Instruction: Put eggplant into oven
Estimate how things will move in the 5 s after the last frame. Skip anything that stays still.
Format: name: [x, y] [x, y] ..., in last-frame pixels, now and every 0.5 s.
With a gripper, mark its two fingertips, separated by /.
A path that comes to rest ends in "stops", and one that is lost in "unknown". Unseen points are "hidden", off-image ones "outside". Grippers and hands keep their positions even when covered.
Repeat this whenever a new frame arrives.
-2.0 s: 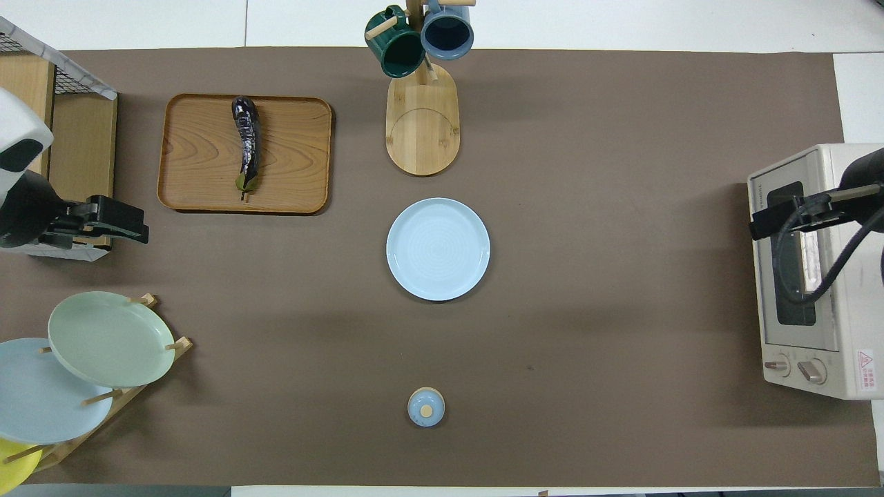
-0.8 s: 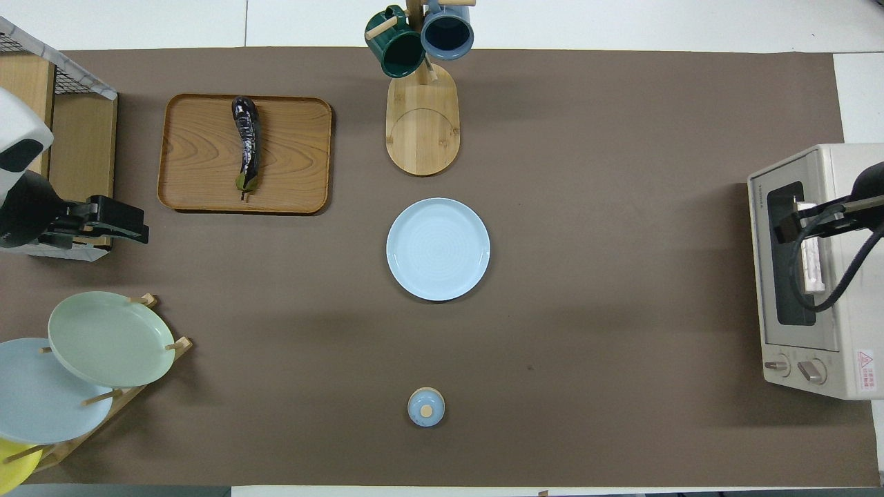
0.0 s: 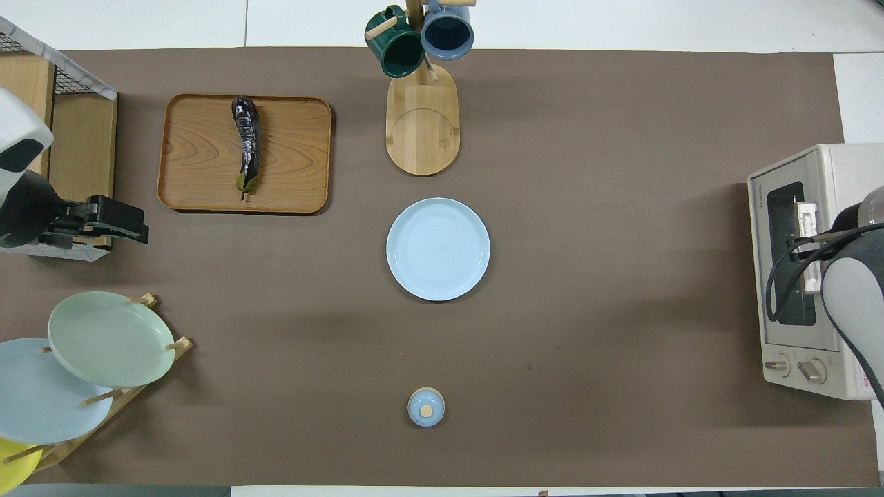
dark purple eggplant: [247, 145] [247, 145] [247, 145] [247, 145] [247, 145] [247, 145] [247, 145] [247, 145] [247, 139] [263, 145] [400, 218]
toaster oven door with glass window: [794, 251] [791, 251] [755, 254] [725, 257] [716, 258] stops
left gripper: [148, 236]/[144, 218] [148, 236]/[144, 218] [148, 236]/[144, 218] [149, 233]/[145, 214] [169, 211]/[164, 192] [230, 163]/[234, 146] [239, 150]/[265, 145] [244, 156]/[265, 154] [241, 150]/[259, 148] [256, 158]/[275, 155] [393, 232]/[413, 229]
right gripper: [797, 254]/[801, 240] [793, 258]/[801, 246] [735, 258]/[745, 247] [689, 257]/[700, 247] [673, 256]/[684, 247] [661, 252]/[671, 241] [637, 245]/[641, 229] [636, 241]/[639, 223] [674, 247]/[674, 225] [679, 250]/[677, 226] [689, 247]/[687, 225]

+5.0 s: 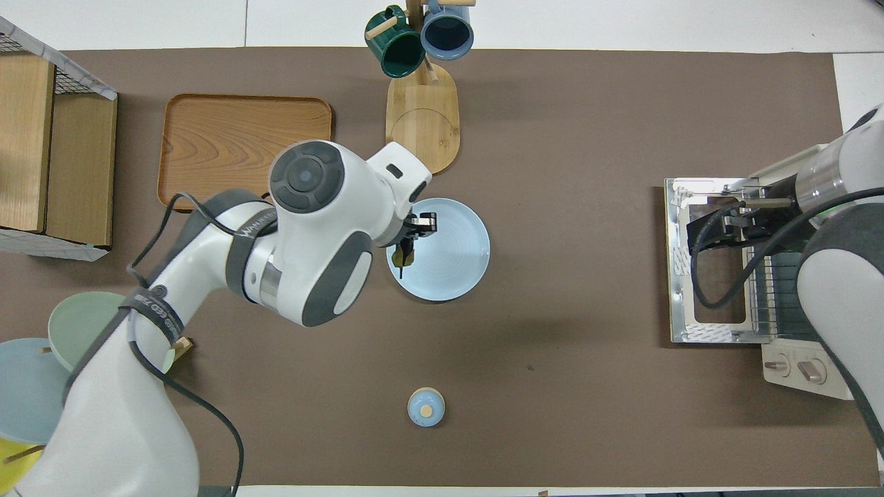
dark purple eggplant: [406, 221] [436, 247] [431, 247] [430, 247] hidden [432, 247] [434, 247] [434, 247] [439, 249] [470, 261] [543, 247]
light blue plate: [438, 248] [438, 248] [438, 248] [438, 248] [438, 248] [438, 248] [438, 248] [438, 248] [443, 249] [459, 255] [528, 242]
left gripper: [399, 235]/[418, 232] [427, 261]/[448, 259] [399, 236]/[405, 224] [272, 197]/[272, 180] [185, 215]/[182, 197] [170, 236]/[166, 218] [156, 234]/[152, 215] stops
right gripper: [689, 247]/[688, 225] [695, 248]/[694, 226] [674, 247]/[672, 227] [514, 248]/[514, 230] [407, 264]/[415, 252] [409, 278]/[417, 267] [411, 287]/[419, 276] [413, 293]/[421, 282] [415, 291]/[423, 282] [413, 278]/[424, 272] [481, 268]/[491, 261]

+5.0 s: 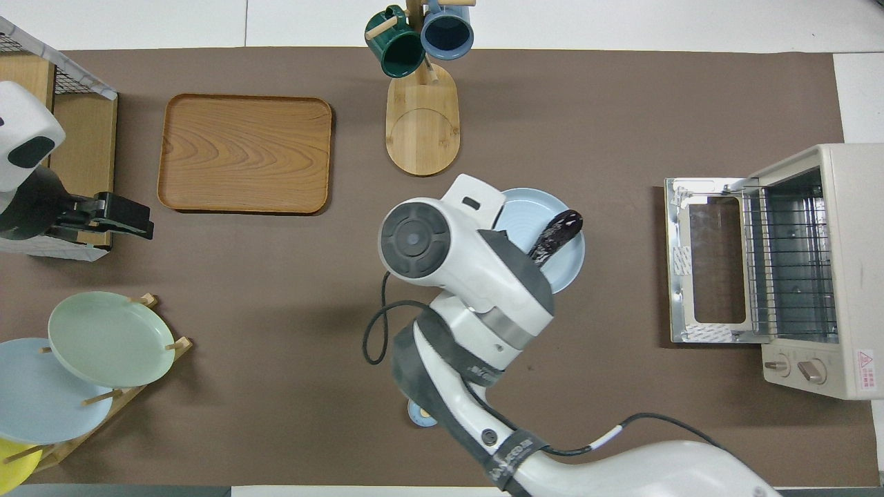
light blue plate: [532, 242] hidden hidden hidden [789, 254] [783, 254] [804, 258] stops
right gripper: [485, 268]/[495, 261] [634, 263]/[645, 257] [729, 261]/[740, 255] [738, 267]/[749, 261] [745, 273]/[754, 267] [742, 275]/[752, 268] [683, 263]/[692, 252] [666, 263]/[675, 252] [664, 267]/[674, 256] [670, 265]/[680, 254] [690, 256]/[700, 244]

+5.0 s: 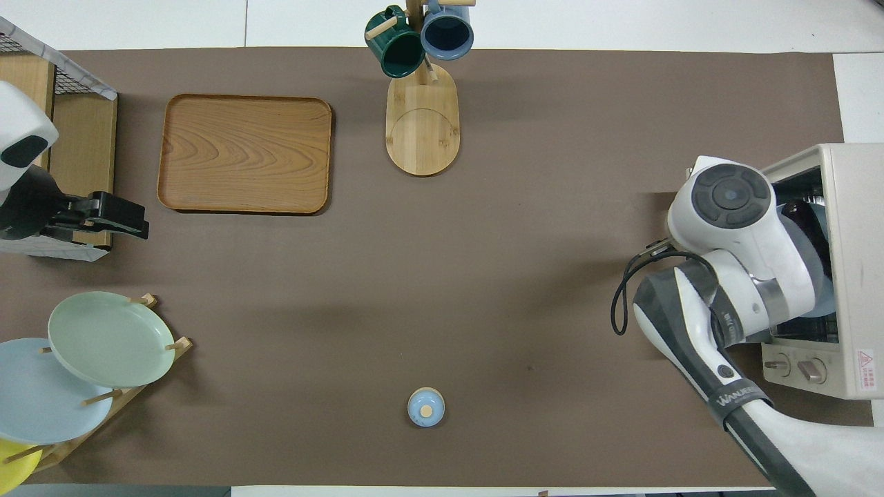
light blue plate: [809, 260] hidden hidden [831, 257] stops
toaster oven door with glass window: [725, 257] [771, 253] [793, 251] stops
right gripper: [682, 257]/[692, 246] [764, 244]/[773, 233] [797, 239]/[804, 227] [796, 243]/[795, 227] [775, 245]/[772, 228] [769, 240]/[767, 221] [772, 238]/[770, 218] [774, 228]/[773, 208] stops

